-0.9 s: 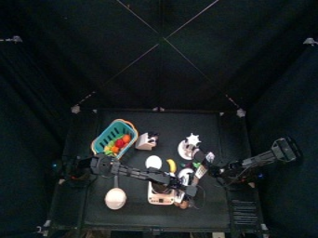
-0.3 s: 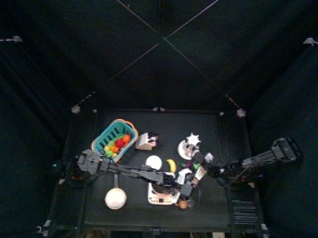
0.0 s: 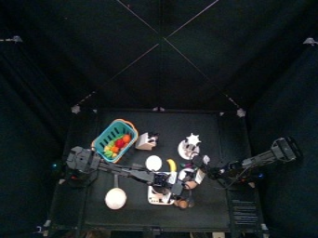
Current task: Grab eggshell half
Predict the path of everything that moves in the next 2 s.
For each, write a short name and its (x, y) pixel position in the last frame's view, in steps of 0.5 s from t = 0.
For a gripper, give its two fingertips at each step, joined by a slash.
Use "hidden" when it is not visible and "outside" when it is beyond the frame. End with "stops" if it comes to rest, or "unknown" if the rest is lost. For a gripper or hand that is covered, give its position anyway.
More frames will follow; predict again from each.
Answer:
robot's left gripper: (184, 185)/(180, 197) (168, 179)/(165, 191) (157, 176)/(154, 189) (153, 173)/(151, 185) (152, 173)/(150, 185)
robot's right gripper: (184, 178)/(187, 167) (183, 195)/(182, 182) (180, 207)/(180, 194) (179, 208)/(179, 196) (177, 206)/(178, 194)

